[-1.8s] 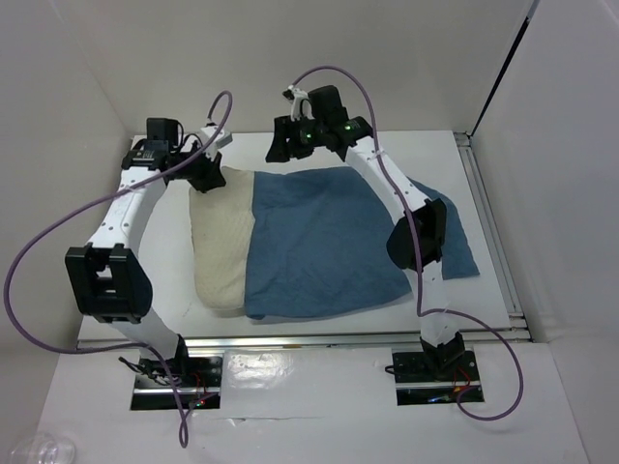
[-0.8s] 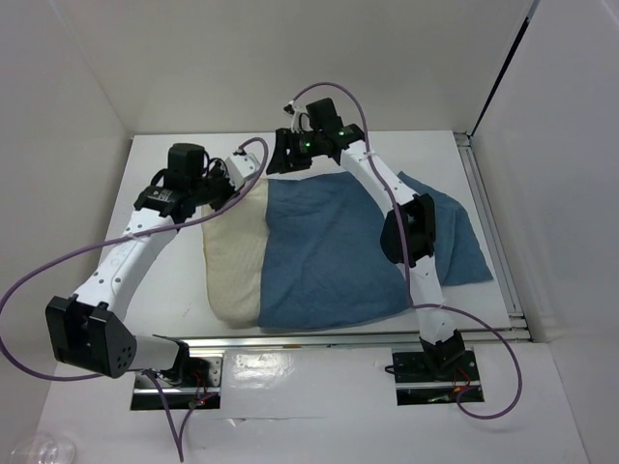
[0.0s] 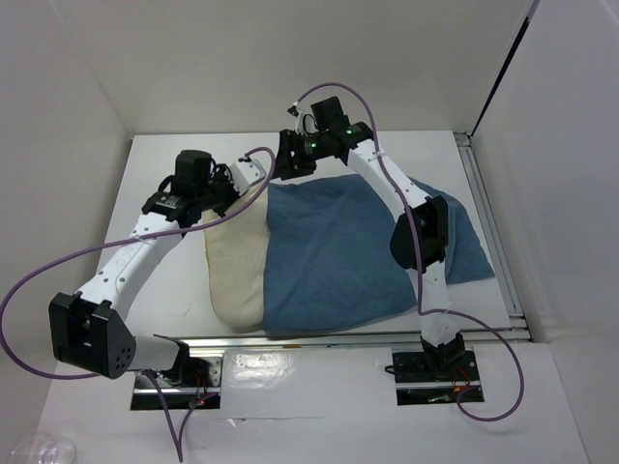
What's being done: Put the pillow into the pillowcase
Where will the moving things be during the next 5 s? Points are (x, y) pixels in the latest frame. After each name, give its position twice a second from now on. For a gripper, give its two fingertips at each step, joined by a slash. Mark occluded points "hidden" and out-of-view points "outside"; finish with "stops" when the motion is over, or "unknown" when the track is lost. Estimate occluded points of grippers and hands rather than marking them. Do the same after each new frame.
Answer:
cream quilted pillow: (315, 253) (315, 253) (316, 253) (316, 247) (317, 238) (320, 232) (322, 223) (324, 216) (331, 208) (337, 201) (339, 196)
blue pillowcase: (365, 253) (365, 253) (364, 252) (363, 246) (364, 237) (367, 231) (369, 222) (371, 215) (377, 208) (381, 203) (381, 199)
robot's left gripper: (238, 194)/(239, 194) (240, 191)/(240, 191) (241, 192)/(241, 192) (250, 185)/(250, 185) (270, 182)/(270, 182) (259, 174)/(283, 192) (192, 143)/(228, 152) (197, 199)/(220, 200) (232, 205)/(243, 208) (206, 198)/(225, 206) (236, 237)/(245, 243)
robot's right gripper: (270, 177)/(281, 178) (270, 183)/(280, 183) (273, 184)/(273, 184) (246, 171)/(246, 171) (238, 162)/(238, 162) (241, 155)/(241, 155) (261, 129)/(261, 129) (272, 116)/(272, 116) (282, 110)/(282, 110) (300, 95)/(300, 95) (302, 86)/(302, 86)

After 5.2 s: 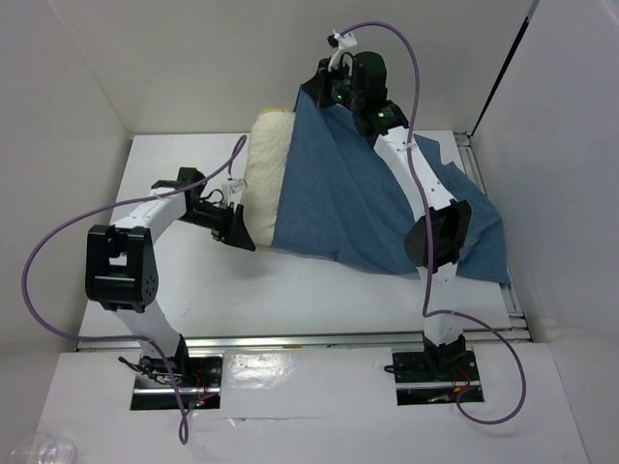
cream quilted pillow: (340, 193) (343, 191) (348, 185) (350, 185) (349, 173) (331, 157) (314, 141) (297, 127) (295, 126) (293, 113) (302, 130)
blue pillowcase: (381, 197) (383, 197) (387, 195) (390, 193) (374, 187) (347, 176) (321, 165) (295, 156) (296, 156) (293, 133) (302, 146)
robot's left gripper: (249, 245)/(256, 248) (267, 232)/(276, 239) (279, 224)/(288, 232) (299, 235)/(299, 235) (245, 186)/(245, 186) (190, 70)/(190, 70) (199, 95)/(199, 95) (172, 49)/(172, 49) (213, 91)/(213, 91) (175, 59)/(175, 59) (202, 73)/(202, 73)
robot's right gripper: (303, 85)/(303, 85) (304, 85)/(304, 85) (310, 82)/(310, 82) (312, 81)/(312, 81) (334, 72)/(334, 72) (348, 40)/(348, 40) (372, 53)/(372, 53) (407, 1)/(407, 1) (380, 46)/(380, 46) (408, 14)/(408, 14) (389, 32)/(389, 32)

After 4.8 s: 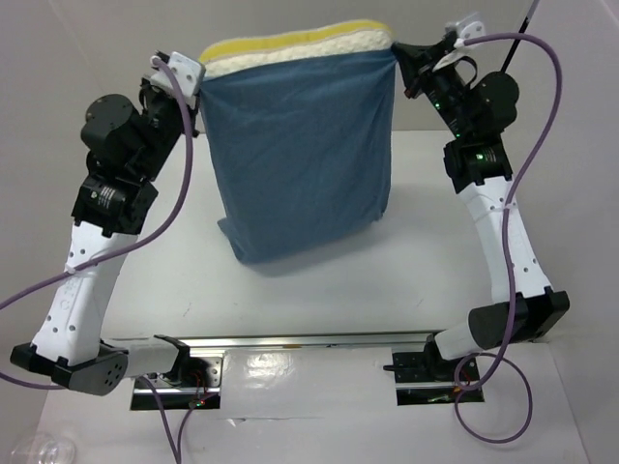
cream quilted pillow: (300, 133) (298, 126) (284, 122) (304, 140) (286, 112) (298, 156) (281, 124) (328, 182) (293, 146) (317, 184) (302, 226)
blue pillowcase: (301, 150) (298, 139) (283, 130) (303, 143) (286, 104) (298, 147) (280, 111) (325, 163) (293, 127) (315, 160) (302, 207)
robot's left gripper: (199, 79)/(199, 79) (152, 15)/(152, 15) (203, 34)/(203, 34) (200, 84)/(200, 84) outside (192, 50)/(192, 50) outside (179, 34)/(179, 34) (147, 18)/(147, 18) (122, 37)/(122, 37) (163, 28)/(163, 28)
robot's right gripper: (396, 42)/(396, 42) outside (382, 7)/(382, 7) (390, 34)/(390, 34) outside (409, 28)/(409, 28) outside (436, 5)/(436, 5) (443, 9)/(443, 9) (496, 46)/(496, 46) (422, 31)/(422, 31)

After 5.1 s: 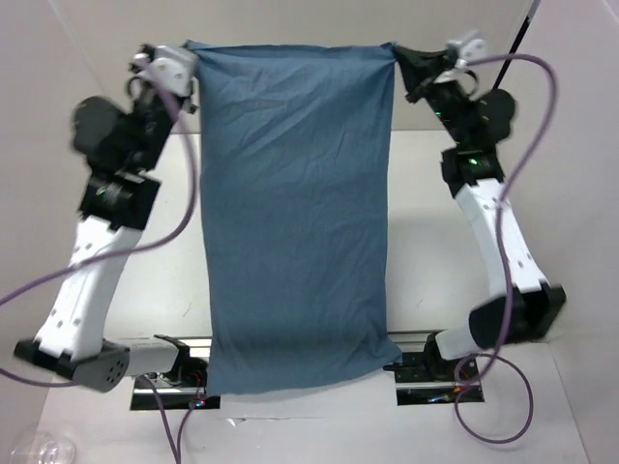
cream quilted pillow: (297, 239) (299, 250) (299, 251) (299, 251) (299, 251) (299, 251) (288, 255) (276, 222) (270, 219) (265, 218) (265, 218)
blue pillowcase: (297, 220) (299, 239) (299, 245) (299, 246) (299, 246) (299, 246) (295, 246) (288, 220) (283, 218) stops
robot's left gripper: (194, 41)/(194, 41) (248, 121)/(248, 121) (216, 100)/(246, 110) (251, 174)/(251, 174) (274, 249)/(274, 249) (296, 257)/(296, 257) (278, 256)/(278, 256) (229, 196)/(229, 196) (249, 182)/(249, 182) (222, 142)/(241, 152) (197, 185)/(219, 189)
robot's right gripper: (396, 46)/(396, 46) (363, 116)/(363, 116) (360, 95)/(376, 90) (321, 109)/(321, 109) (285, 193)/(285, 193) (289, 198)/(289, 198) (311, 197)/(311, 197) (336, 211)/(336, 211) (324, 225)/(324, 225) (340, 156)/(355, 147) (395, 174)/(415, 172)

